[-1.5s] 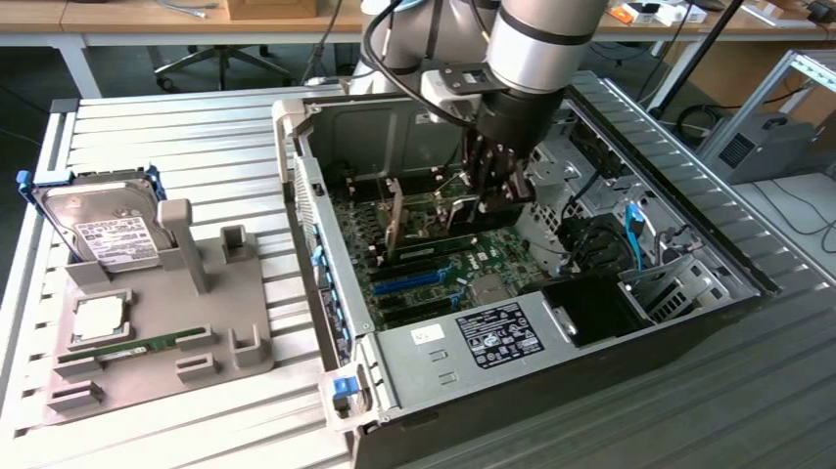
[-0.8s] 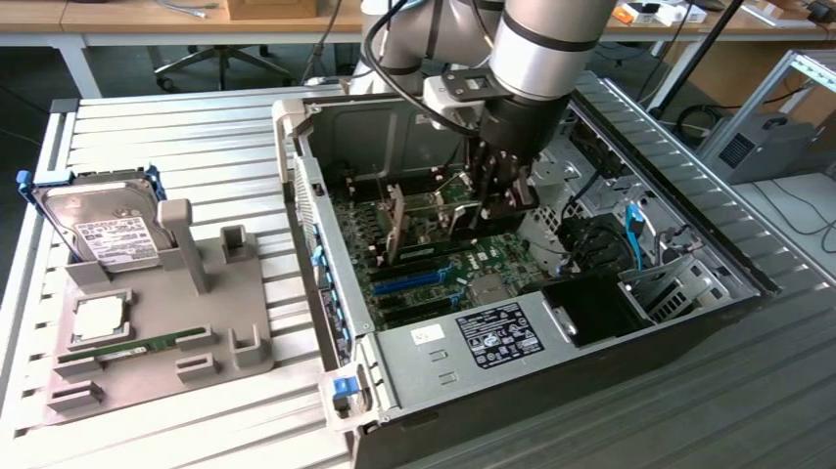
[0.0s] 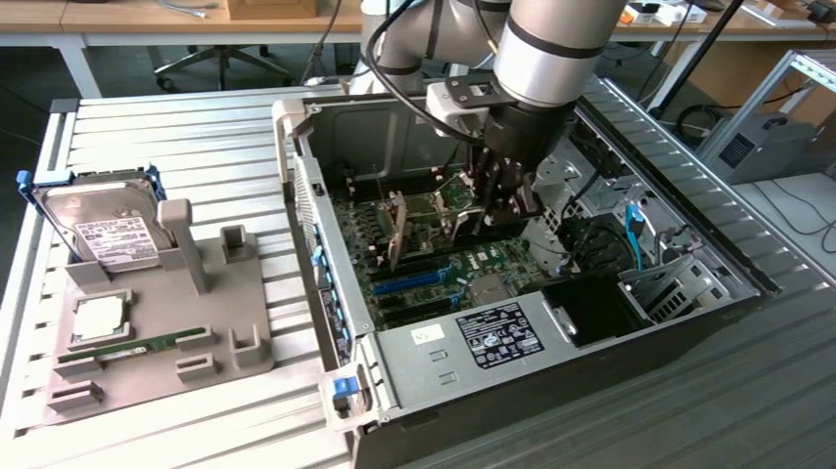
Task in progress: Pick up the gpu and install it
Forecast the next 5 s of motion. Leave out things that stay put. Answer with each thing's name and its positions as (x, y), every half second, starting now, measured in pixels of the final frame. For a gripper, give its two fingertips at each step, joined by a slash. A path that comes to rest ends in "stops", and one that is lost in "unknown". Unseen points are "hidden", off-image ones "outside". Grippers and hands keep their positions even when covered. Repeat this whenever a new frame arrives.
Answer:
graphics card: (464, 225) (452, 233) (441, 241) (430, 249) (422, 255) (420, 257) (418, 258) stops
gripper: (477, 214)/(483, 226) (469, 216)/(475, 228) (453, 228)/(458, 240) (443, 240)/(448, 252) (437, 245)/(442, 257) (435, 247)/(439, 259) (432, 248)/(437, 260) stops

